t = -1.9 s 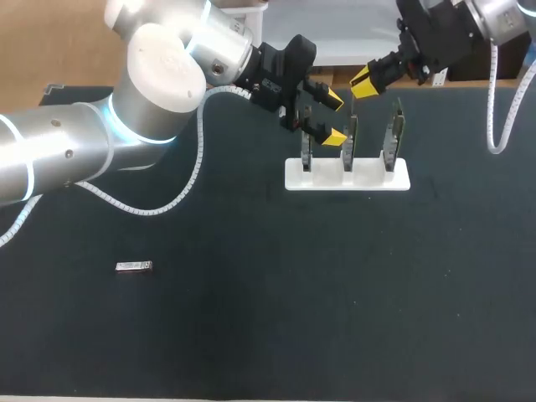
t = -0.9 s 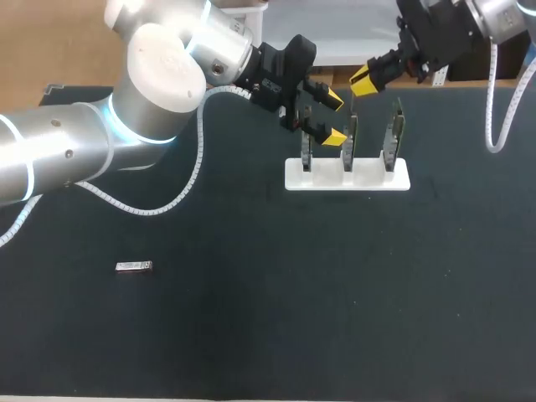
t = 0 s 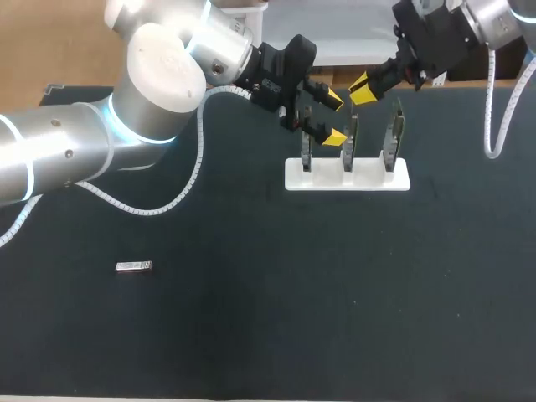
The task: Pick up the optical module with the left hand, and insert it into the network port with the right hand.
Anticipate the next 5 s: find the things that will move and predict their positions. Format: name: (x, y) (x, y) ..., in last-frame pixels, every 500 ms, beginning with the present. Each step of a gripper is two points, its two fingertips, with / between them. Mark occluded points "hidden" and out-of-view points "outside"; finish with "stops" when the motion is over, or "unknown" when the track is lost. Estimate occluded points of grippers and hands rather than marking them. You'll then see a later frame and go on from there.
silver optical module: (353, 105) (352, 116) stops
robot's right gripper: (354, 99)/(354, 95) (361, 92)/(357, 71) (356, 88)/(355, 78) (354, 97)/(354, 97) (353, 103)/(353, 102) (352, 107)/(352, 107) (359, 89)/(359, 89) (409, 91)/(409, 91) (429, 102)/(429, 102) (432, 104)/(432, 104) (424, 104)/(424, 104)

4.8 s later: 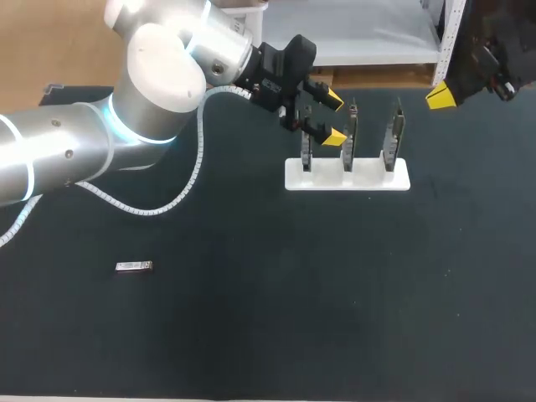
robot's left gripper: (339, 108)/(342, 140) (339, 108)/(342, 140) (339, 108)/(342, 140) (339, 108)/(342, 140) (340, 101)/(343, 134) (319, 68)/(319, 106) (229, 79)/(229, 121) (145, 122)/(141, 168) (115, 179)/(105, 227) (115, 208)/(106, 253) (120, 227)/(114, 273)
robot's right gripper: (429, 104)/(428, 104) (421, 104)/(421, 103) (418, 105)/(416, 103) (422, 115)/(411, 92) stops

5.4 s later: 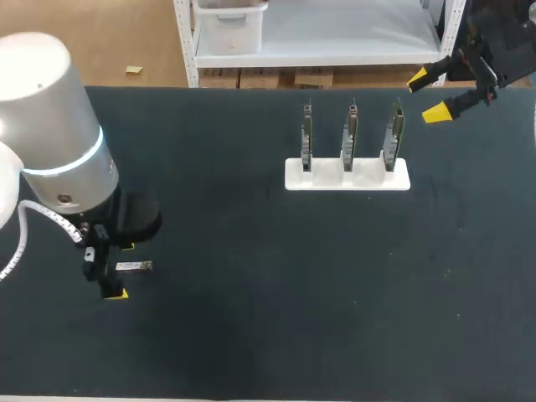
silver optical module: (134, 266) (134, 266) (134, 266) (134, 266) (140, 268) (165, 192) (195, 97) (258, 49) (343, 32) (384, 43) (401, 60)
robot's left gripper: (127, 249)/(122, 294) (121, 259)/(115, 303) (119, 264)/(114, 307) (124, 263)/(118, 300) (125, 274)/(124, 280) (140, 228)/(140, 234) (173, 111)/(175, 117) (259, 30)/(261, 36) (339, 46)/(340, 51) (384, 57)/(384, 62) (399, 74)/(399, 79)

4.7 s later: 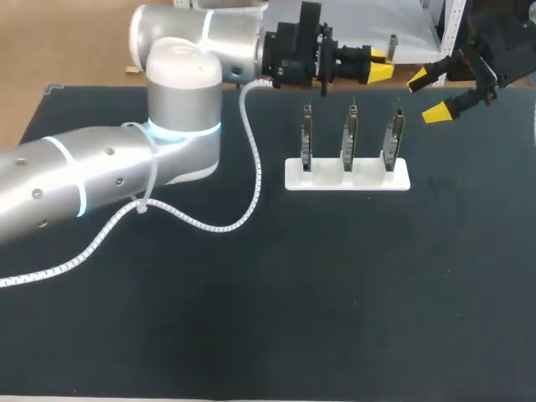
silver optical module: (391, 51) (408, 66) (411, 67) (412, 71) (411, 74) (411, 75) stops
robot's left gripper: (391, 65)/(391, 70) (407, 80)/(407, 85) (409, 82)/(410, 86) (410, 86)/(411, 91) (409, 89)/(410, 93) (408, 93)/(409, 97) stops
robot's right gripper: (424, 118)/(410, 90) (424, 118)/(410, 90) (424, 118)/(410, 90) (424, 118)/(410, 90) (424, 118)/(410, 90) (424, 118)/(410, 90) (424, 118)/(410, 90) (424, 118)/(410, 90) (425, 104)/(413, 75) (429, 88)/(417, 58) (428, 86)/(416, 55)

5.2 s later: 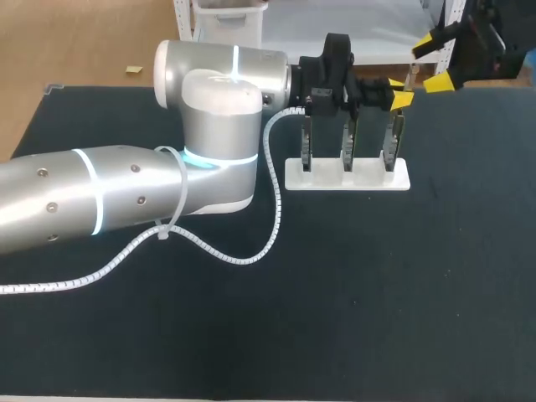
robot's left gripper: (408, 94)/(410, 98) (408, 94)/(410, 98) (408, 94)/(410, 98) (408, 95)/(410, 99) (406, 88)/(412, 103) (402, 85)/(412, 117) (389, 89)/(395, 123) (384, 101)/(390, 133) (386, 104)/(391, 138) stops
robot's right gripper: (425, 87)/(413, 56) (419, 89)/(407, 59) (416, 86)/(407, 65) (410, 76)/(408, 72) stops

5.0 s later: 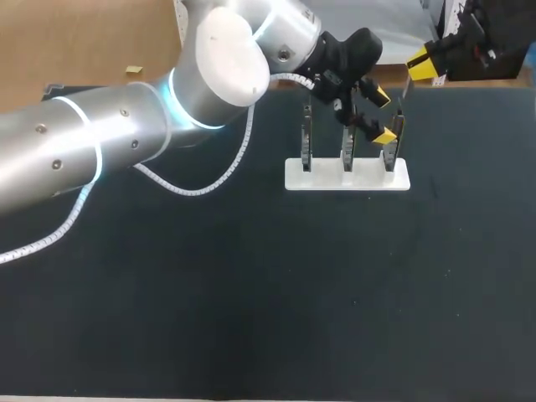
silver optical module: (410, 83) (407, 86) (406, 92) (405, 95) stops
robot's right gripper: (411, 75)/(409, 70) (409, 78)/(407, 73) (407, 85)/(405, 80) (407, 87)/(405, 82) (406, 91)/(404, 86) (406, 92)/(404, 88) (404, 90)/(402, 86) stops

